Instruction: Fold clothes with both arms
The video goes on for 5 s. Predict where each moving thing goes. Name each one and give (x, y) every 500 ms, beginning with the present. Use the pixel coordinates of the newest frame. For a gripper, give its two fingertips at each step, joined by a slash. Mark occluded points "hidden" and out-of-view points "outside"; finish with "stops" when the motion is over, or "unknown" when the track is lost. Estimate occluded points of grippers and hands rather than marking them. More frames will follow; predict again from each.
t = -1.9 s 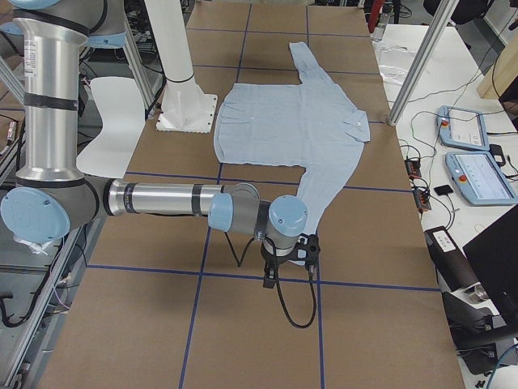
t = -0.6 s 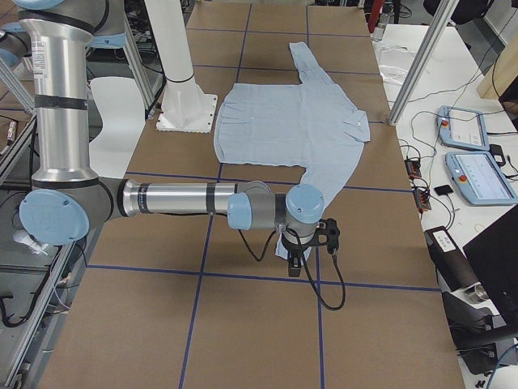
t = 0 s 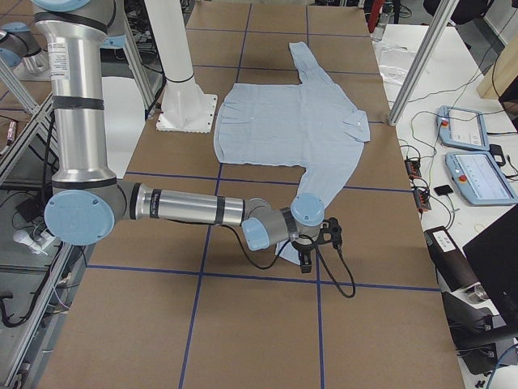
robot's right gripper: (300, 242)/(304, 267) (294, 244)/(296, 268) (284, 242)/(283, 265) (284, 244)/(284, 264) (284, 246)/(284, 263) (284, 247)/(283, 263) (283, 250)/(282, 263) (283, 253)/(282, 262) (284, 251)/(284, 257) (285, 247)/(285, 252) (286, 248)/(286, 248)

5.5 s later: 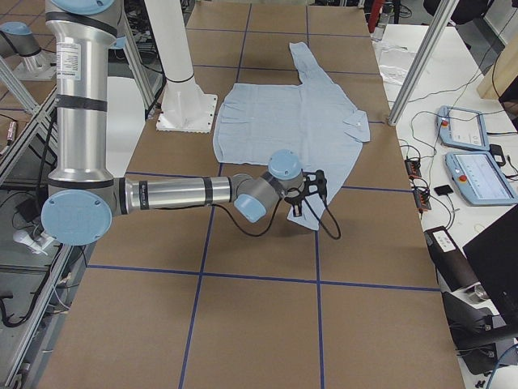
robot's left gripper: outside outside outside outside/(305, 2) outside/(305, 3) outside/(306, 3) outside/(306, 3) outside/(307, 6) (306, 15)/(306, 20) (298, 31)/(301, 36) (294, 40)/(297, 44)
robot's right gripper: (297, 212)/(297, 213) (318, 143)/(318, 143) (328, 100)/(328, 100) (327, 86)/(327, 86) (323, 88)/(323, 88) (324, 91)/(324, 91) (320, 84)/(323, 89) (316, 76)/(322, 87) (315, 83)/(320, 96) (315, 104)/(319, 119) (314, 110)/(319, 125)

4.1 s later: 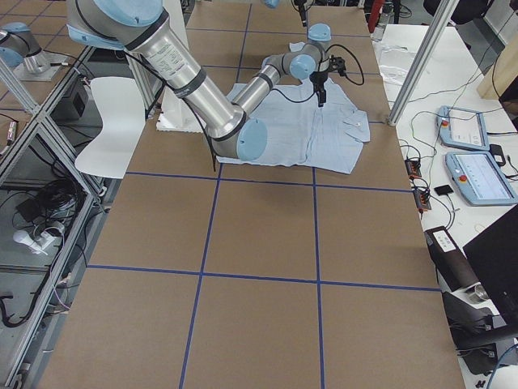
robot's left gripper: (303, 20)/(304, 25) (296, 34)/(300, 39) (293, 41)/(296, 45) (290, 41)/(293, 46) (288, 42)/(291, 46) (287, 44)/(290, 47) (289, 45)/(290, 46) (289, 45)/(289, 45) (289, 38)/(289, 38) (303, 29)/(303, 29) (321, 37)/(321, 37)
robot's right gripper: (315, 90)/(320, 103) (315, 107)/(319, 122) (314, 110)/(319, 126) (314, 110)/(319, 126) (314, 111)/(319, 126) (314, 112)/(318, 127) (314, 111)/(318, 127) (314, 112)/(318, 127) (313, 117)/(316, 133) (307, 128)/(310, 143) (304, 151)/(309, 167)

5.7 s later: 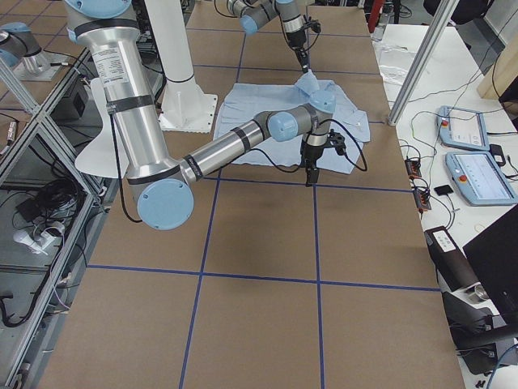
robot's left gripper: (307, 69)/(307, 69) (296, 88)/(296, 88) (296, 95)/(296, 95) (301, 90)/(302, 90) (308, 67)/(308, 67) (311, 52)/(311, 52) (316, 43)/(316, 43) (322, 37)/(322, 37) (323, 41)/(323, 41) (322, 62)/(322, 61) (313, 90)/(313, 90)

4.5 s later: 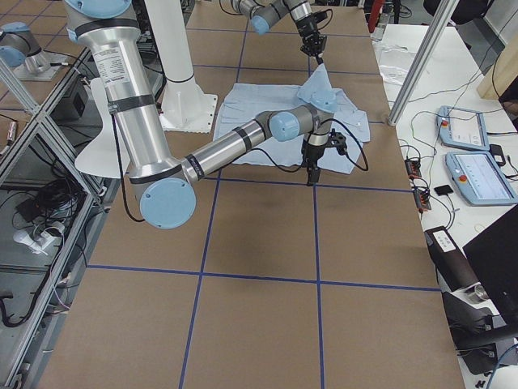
robot's left gripper: (321, 64)/(321, 64) (312, 92)/(312, 92) (306, 113)/(306, 113) (298, 124)/(298, 124) (294, 126)/(295, 126) (293, 122)/(296, 125) (286, 109)/(290, 112) (277, 82)/(279, 87) (275, 76)/(276, 81) stops
robot's right gripper: (304, 168)/(309, 185) (304, 168)/(309, 186) (304, 168)/(309, 186) (304, 170)/(309, 187) (304, 171)/(309, 189) (304, 170)/(309, 187) (304, 161)/(308, 179) (284, 151)/(285, 170) (257, 141)/(254, 159) (235, 142)/(231, 158) (229, 150)/(225, 165)

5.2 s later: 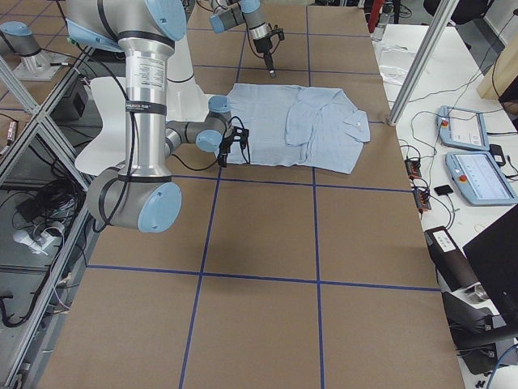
robot's left gripper: (273, 72)/(274, 78) (273, 72)/(274, 78) (273, 72)/(274, 78) (273, 72)/(274, 78) (273, 73)/(273, 79) (272, 73)/(273, 79) (272, 73)/(273, 79) (272, 73)/(273, 79) (265, 73)/(266, 80) (251, 76)/(252, 84) (239, 82)/(240, 89)
robot's right gripper: (228, 153)/(224, 166) (227, 155)/(224, 166) (225, 157)/(223, 166) (224, 158)/(222, 166) (224, 158)/(222, 165) (224, 161)/(222, 166) (223, 162)/(222, 165) (226, 160)/(226, 160) (231, 157)/(231, 157) (234, 156)/(234, 156) (235, 154)/(235, 154)

